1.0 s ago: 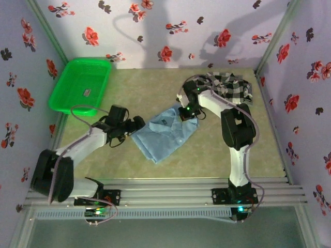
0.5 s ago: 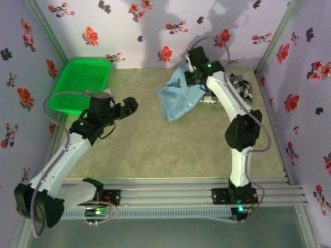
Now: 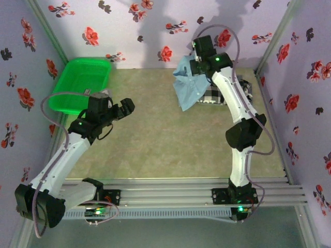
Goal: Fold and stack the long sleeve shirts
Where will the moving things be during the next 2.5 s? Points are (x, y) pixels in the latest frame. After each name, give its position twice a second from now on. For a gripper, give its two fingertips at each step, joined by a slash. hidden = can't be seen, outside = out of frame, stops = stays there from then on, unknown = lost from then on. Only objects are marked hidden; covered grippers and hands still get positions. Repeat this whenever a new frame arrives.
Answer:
folded light blue shirt: (192, 82) (210, 77) (218, 86) stops
robot's left gripper: (114, 112)/(130, 103) (113, 115)/(130, 107) (110, 124)/(127, 115) (94, 127)/(111, 116) (80, 133)/(99, 126) (91, 122)/(109, 120)
robot's right gripper: (200, 66)/(200, 66) (224, 65)/(225, 65) (231, 80)/(245, 82) (259, 84)/(277, 93) (223, 124)/(241, 128) (224, 119)/(242, 123)

